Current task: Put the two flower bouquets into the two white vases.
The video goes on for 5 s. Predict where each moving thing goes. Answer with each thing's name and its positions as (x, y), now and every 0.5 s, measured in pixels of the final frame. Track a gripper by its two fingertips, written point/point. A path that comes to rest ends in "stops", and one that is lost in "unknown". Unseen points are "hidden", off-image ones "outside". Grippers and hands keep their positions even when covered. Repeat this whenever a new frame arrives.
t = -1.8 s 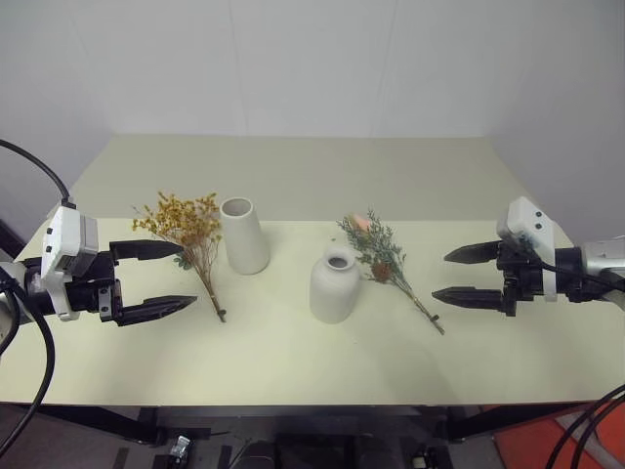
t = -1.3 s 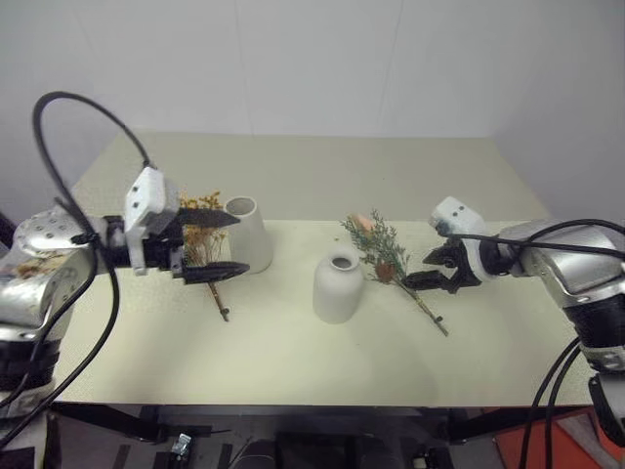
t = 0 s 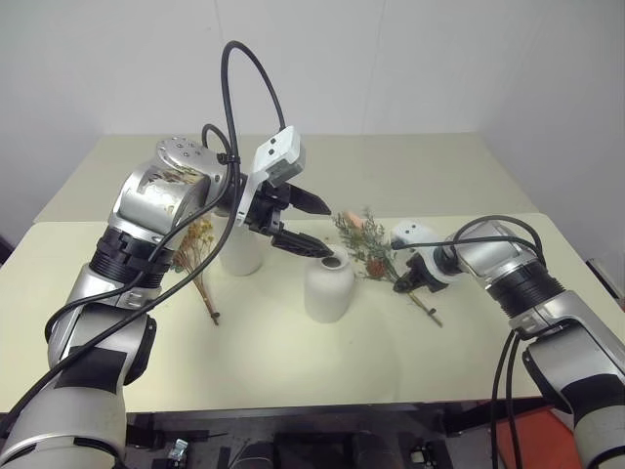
green dried bouquet with pine cone: (376, 256) (389, 163) (400, 64) (382, 83) (364, 102) (346, 119) (338, 183) (331, 222) stops
left gripper: (332, 213)/(334, 254) (313, 215)/(316, 256) (297, 215)/(299, 256) (296, 217)/(298, 259) (295, 220)/(298, 262) (296, 219)/(299, 262) (285, 223)/(288, 264) (265, 227)/(271, 266) (230, 228)/(247, 260) (196, 230)/(223, 254) (168, 235)/(202, 252)
right gripper: (405, 275)/(394, 288) (394, 204)/(388, 208) (382, 121)/(376, 124) (363, 148)/(357, 151) (344, 174)/(338, 177) (327, 201)/(321, 205) (344, 224)/(330, 244) (358, 238)/(340, 268) (334, 189)/(313, 220) (310, 141)/(287, 172) (292, 118)/(268, 148)

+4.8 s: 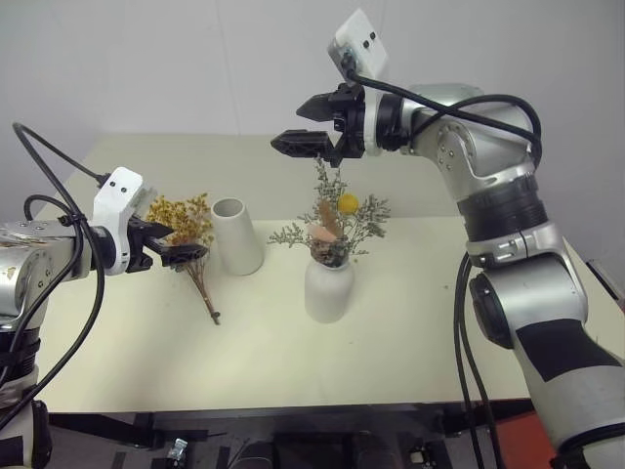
yellow dried flower bouquet: (187, 242) (187, 242) (187, 242) (187, 242) (187, 242) (177, 206) (155, 118) (175, 69) (188, 71) (202, 73) (217, 93)
left gripper: (175, 231)/(208, 250) (172, 239)/(203, 255) (177, 246)/(205, 259) (187, 254)/(212, 266) (193, 266)/(213, 273) (192, 247)/(203, 248) (165, 181)/(174, 185) (180, 134)/(188, 137) (196, 135)/(203, 138) (212, 137)/(218, 140) (216, 150)/(229, 158)
right gripper: (296, 112)/(270, 143) (294, 127)/(271, 158) (296, 144)/(277, 175) (298, 153)/(280, 185) (299, 153)/(282, 185) (300, 156)/(283, 186) (302, 162)/(284, 190) (299, 171)/(283, 198) (297, 174)/(282, 201) (295, 177)/(280, 204) (294, 178)/(280, 206)

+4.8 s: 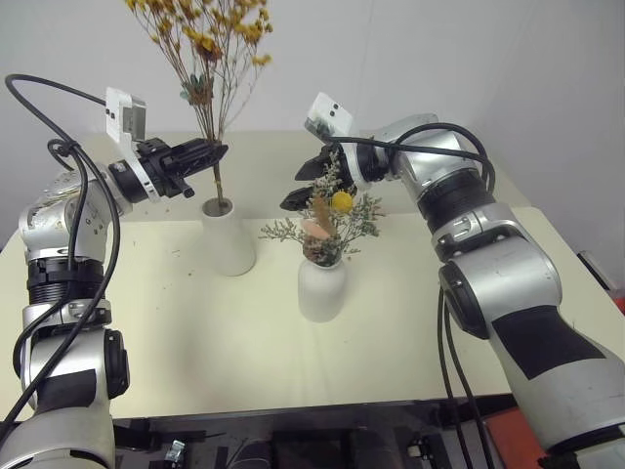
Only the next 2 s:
yellow dried flower bouquet: (206, 80) (234, 112) (249, 124) stops
left gripper: (222, 143)/(228, 147) (208, 161)/(230, 176) (191, 180)/(221, 200) (201, 181)/(227, 211) (209, 178)/(232, 214)
right gripper: (294, 178)/(279, 205) (295, 179)/(280, 207) (298, 179)/(284, 207) (349, 141)/(330, 170) (401, 125)/(379, 153)

